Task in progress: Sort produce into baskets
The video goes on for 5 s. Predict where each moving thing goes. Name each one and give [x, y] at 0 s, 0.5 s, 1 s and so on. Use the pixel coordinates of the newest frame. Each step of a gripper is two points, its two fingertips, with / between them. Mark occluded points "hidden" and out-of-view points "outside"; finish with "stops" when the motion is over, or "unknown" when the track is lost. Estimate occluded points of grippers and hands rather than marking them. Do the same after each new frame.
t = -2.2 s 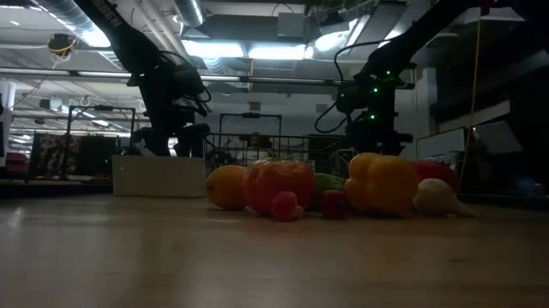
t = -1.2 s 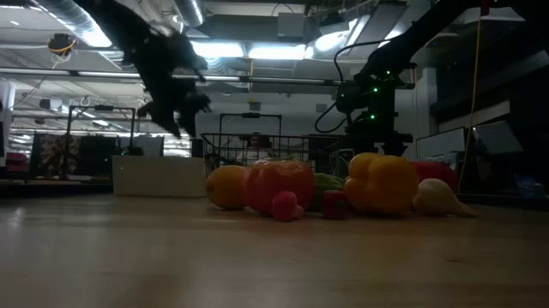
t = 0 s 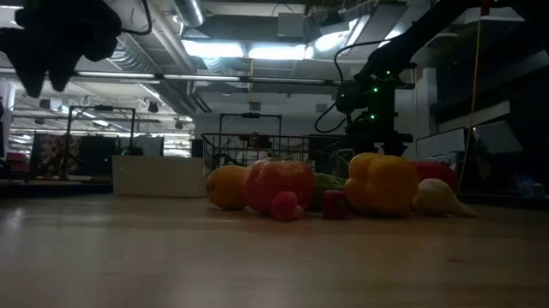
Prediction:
small red fruit: hidden hidden hidden hidden hidden hidden hidden [185, 133] [183, 154] hidden hidden
robot's left gripper: [33, 96]/[55, 90] outside/[9, 117] outside outside outside [22, 171]/[27, 170] [161, 123]/[168, 119] [186, 135]/[193, 133] [186, 164]/[193, 164] [183, 176]/[194, 176] [182, 175]/[195, 176]
robot's right gripper: [370, 171]/[390, 170] [370, 171]/[390, 170] [370, 171]/[390, 170] [370, 171]/[390, 170] [370, 171]/[390, 170] [370, 171]/[390, 169] [369, 171]/[388, 170] [369, 171]/[388, 170] [381, 164]/[398, 163] [373, 103]/[388, 108] [372, 66]/[378, 79]

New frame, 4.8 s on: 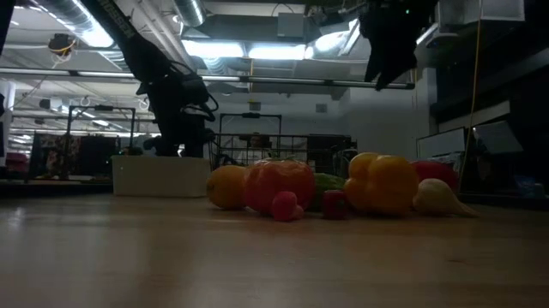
white turnip: [440, 198] [440, 198] [440, 198] [440, 198] [440, 198] [440, 198] [440, 198] [440, 198] [434, 191] [419, 173] [394, 146]
yellow bell pepper: [382, 185] [382, 185] [382, 185] [382, 185] [382, 185] [382, 185] [382, 185] [382, 185] [380, 184] [376, 183] [371, 182]
robot's left gripper: [182, 175]/[195, 176] [183, 175]/[195, 176] [182, 175]/[195, 176] [184, 161]/[197, 161] stops
robot's right gripper: [369, 72]/[379, 83] [387, 68]/[384, 83] [400, 76]/[387, 91] [406, 106]/[395, 112] [420, 114]/[405, 115] [443, 132]/[430, 144] [447, 156]/[438, 169] [446, 178]/[437, 189] [440, 190]/[433, 198] [426, 187]/[423, 191] [389, 129]/[386, 138]

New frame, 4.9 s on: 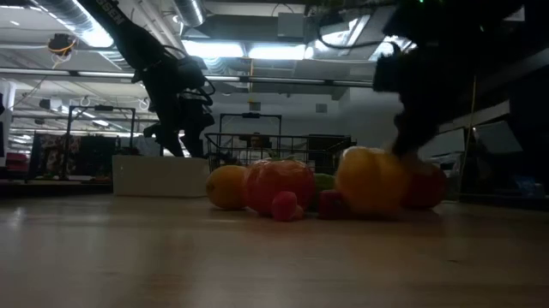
white turnip: [407, 159] [348, 101] [320, 92] [317, 131] [317, 139] [318, 147] [319, 156] hidden hidden hidden hidden
robot's left gripper: [185, 160]/[198, 160] [185, 160]/[198, 160] [185, 160]/[198, 159] [185, 160]/[198, 159] [185, 160]/[198, 159] [185, 160]/[198, 160] [185, 160]/[198, 160] [192, 139]/[204, 138] [209, 107]/[219, 99] [212, 108]/[221, 93] [213, 127]/[224, 111]
robot's right gripper: [394, 141]/[391, 151] [336, 79]/[337, 80] [313, 74]/[320, 75] [309, 127]/[316, 124] [307, 138]/[314, 134] [308, 138]/[315, 134] [308, 138]/[319, 131] [301, 124]/[313, 118] [309, 93]/[317, 89] [334, 46]/[341, 43] [364, 42]/[365, 42]

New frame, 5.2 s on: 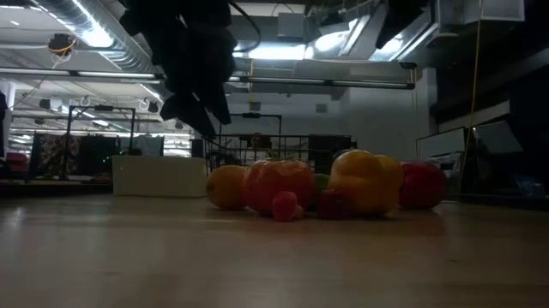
orange: [229, 187] [229, 187] [229, 187] [229, 187] [230, 187] [238, 169] [273, 116] [320, 65] [339, 76] [354, 103] [356, 117]
robot's left gripper: [215, 138]/[227, 123] [221, 162]/[233, 150] [222, 163]/[233, 151] [219, 166]/[235, 150] [227, 195]/[245, 183] [225, 194]/[239, 184] [268, 131]/[283, 112] [316, 64]/[326, 43] [345, 83]/[358, 69] [355, 107]/[370, 102] [353, 119]/[367, 117]
robot's right gripper: [381, 38]/[381, 38] [404, 56]/[406, 56] [402, 61]/[404, 60] [402, 61]/[404, 60] [402, 61]/[405, 60] [409, 67]/[412, 66] [415, 96]/[423, 97] [401, 84]/[413, 85] stops

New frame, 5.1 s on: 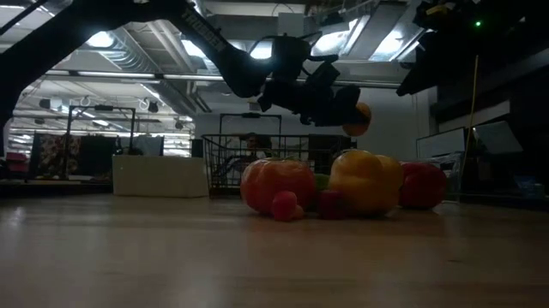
robot's left gripper: [352, 119]/[366, 118] [351, 120]/[365, 118] [350, 121]/[365, 118] [346, 121]/[367, 115] [356, 110]/[374, 98] [336, 74]/[350, 61] [279, 70]/[288, 57] [234, 72]/[239, 58] [229, 74]/[235, 59] [204, 78]/[206, 64] [168, 77]/[165, 63]
robot's right gripper: [401, 84]/[412, 84] [401, 84]/[412, 84] [401, 84]/[412, 84] [401, 84]/[412, 84] [401, 84]/[412, 84] [403, 85]/[410, 90] [395, 73]/[400, 85] [390, 64]/[393, 79] [387, 68]/[393, 82] [387, 67]/[393, 82] [380, 56]/[388, 78]

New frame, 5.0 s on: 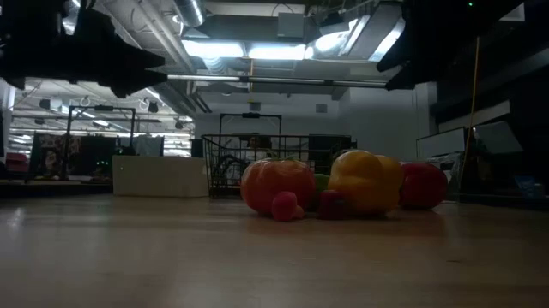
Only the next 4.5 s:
large red tomato: [279, 187] [279, 187] [279, 187] [279, 187] [279, 187] [279, 187] [277, 187] [272, 187] [265, 187] [265, 187]
robot's left gripper: [168, 77]/[165, 63] [162, 80]/[158, 64] [161, 83]/[158, 66] [160, 94]/[157, 76] [160, 98]/[157, 80] [160, 99]/[157, 80] [160, 99]/[157, 80] [160, 99]/[157, 80] [159, 107]/[156, 90] [159, 107]/[156, 90]
robot's right gripper: [380, 56]/[388, 78] [366, 52]/[381, 78] [332, 11]/[338, 57] [287, 22]/[287, 62] [288, 89]/[271, 108] [286, 136]/[265, 145] [287, 150]/[268, 154] [285, 162]/[267, 164] [281, 170]/[264, 171] [280, 172]/[266, 173]

